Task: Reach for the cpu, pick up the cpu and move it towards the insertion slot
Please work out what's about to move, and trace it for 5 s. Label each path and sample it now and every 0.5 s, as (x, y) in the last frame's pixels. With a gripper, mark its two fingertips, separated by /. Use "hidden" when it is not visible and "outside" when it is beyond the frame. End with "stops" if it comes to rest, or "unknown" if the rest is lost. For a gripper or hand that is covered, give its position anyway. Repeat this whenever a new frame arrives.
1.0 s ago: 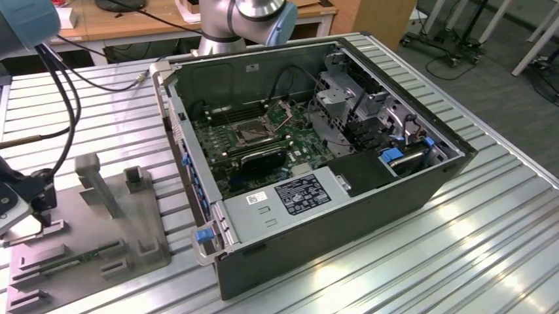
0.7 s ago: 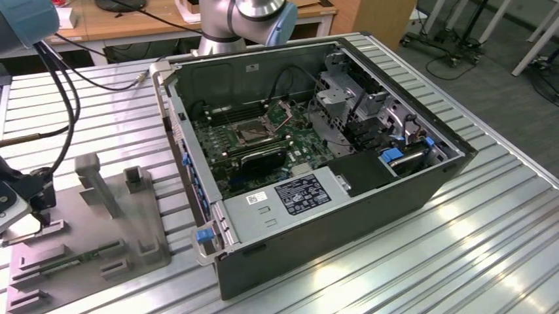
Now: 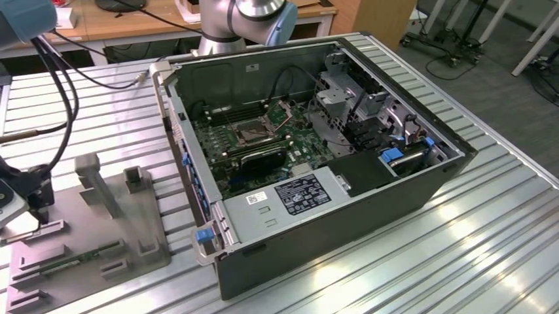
silver square CPU: (18, 224) (17, 223) (15, 221) (13, 219) (11, 217) (9, 215) (7, 213) stops
gripper: (45, 218)/(8, 229) (44, 217)/(6, 228) (42, 215)/(4, 226) (40, 214)/(2, 225) (39, 212)/outside (37, 211)/outside (35, 209)/outside stops

